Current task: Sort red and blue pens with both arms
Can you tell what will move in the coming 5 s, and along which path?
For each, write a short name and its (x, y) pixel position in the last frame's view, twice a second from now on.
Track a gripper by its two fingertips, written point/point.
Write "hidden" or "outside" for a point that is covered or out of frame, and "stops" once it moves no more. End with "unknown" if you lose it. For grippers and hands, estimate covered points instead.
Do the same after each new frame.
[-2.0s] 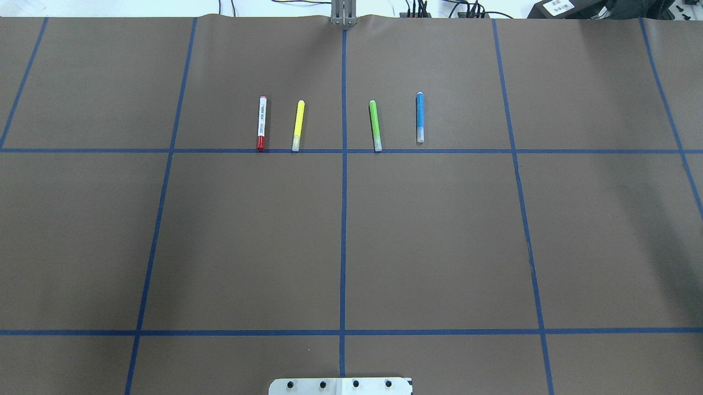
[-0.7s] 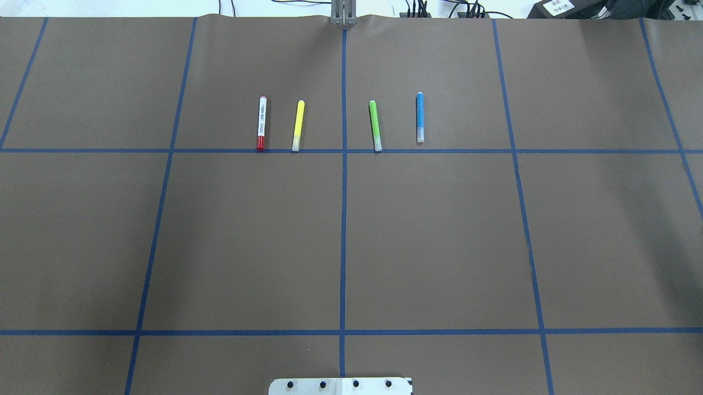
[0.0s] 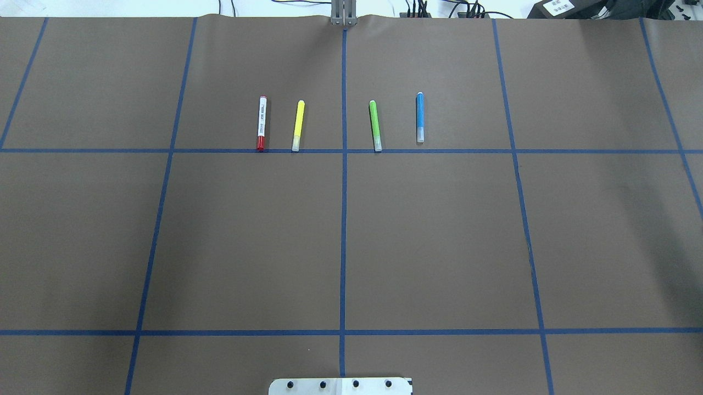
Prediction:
robot's left gripper: outside outside outside (71, 114)/(107, 123) (165, 100)/(201, 106) (217, 102)/(254, 105) (234, 99)/(270, 102) (241, 105)/(271, 106) (251, 108)/(274, 109) (254, 110)/(273, 111) (260, 111)/(267, 112)

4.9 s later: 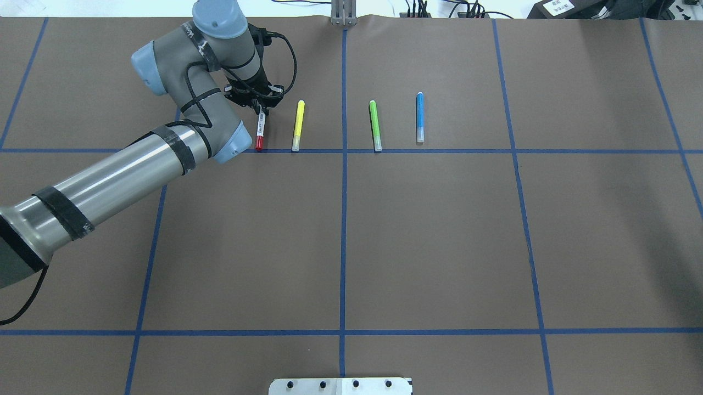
white marker with red cap: (261, 124) (264, 115) (201, 108) (132, 101) hidden hidden hidden hidden hidden hidden hidden
robot's left gripper: (260, 111)/(267, 112) (263, 102)/(269, 102) (226, 94)/(232, 93) (133, 82)/(139, 81) (13, 108)/(20, 108) outside outside outside outside outside outside
robot's right gripper: outside (699, 167)/outside (687, 150)/outside (684, 151)/outside (681, 149)/outside (679, 149)/outside (677, 148)/outside (676, 147)/outside (671, 145)/outside stops

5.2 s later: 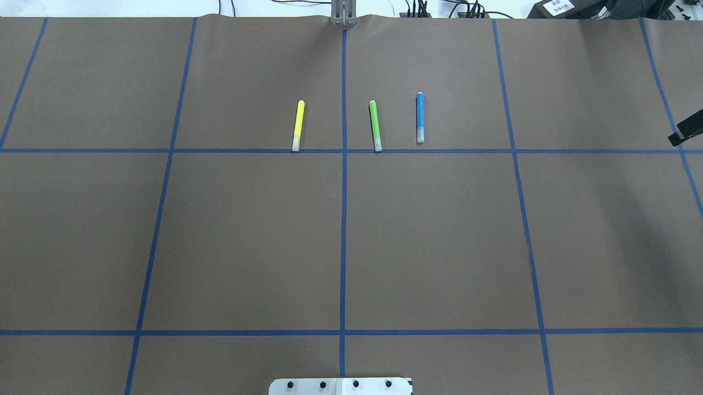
robot's right gripper: (667, 146)/(702, 138) (665, 147)/(701, 140) (662, 149)/(698, 141) (659, 150)/(695, 143) (658, 151)/(694, 144) (657, 152)/(693, 145) (653, 153)/(690, 147) (625, 144)/(661, 140) (537, 107)/(573, 106) (460, 100)/(497, 101) (420, 98)/(453, 101)

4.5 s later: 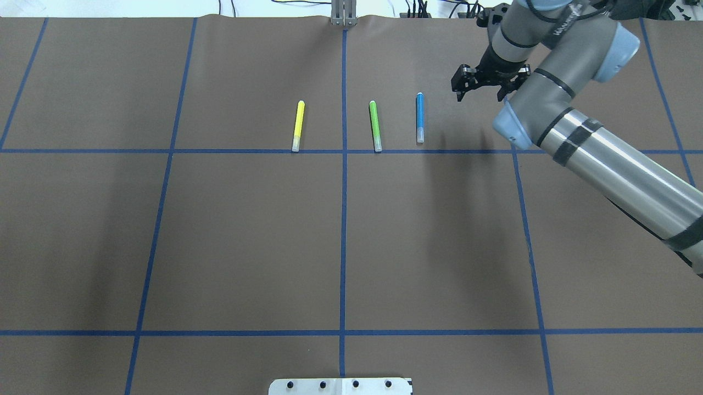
blue pen: (420, 117) (420, 117) (420, 117) (420, 117) (419, 116) (425, 107) (509, 95) (603, 98) hidden hidden hidden
robot's right gripper: (461, 100)/(497, 101) (420, 98)/(453, 101) (407, 100)/(437, 103) (408, 106)/(433, 108) (412, 108)/(426, 110) (413, 99)/(419, 100) (475, 77)/(481, 79) (594, 88)/(601, 89) (691, 116)/(698, 117) outside outside

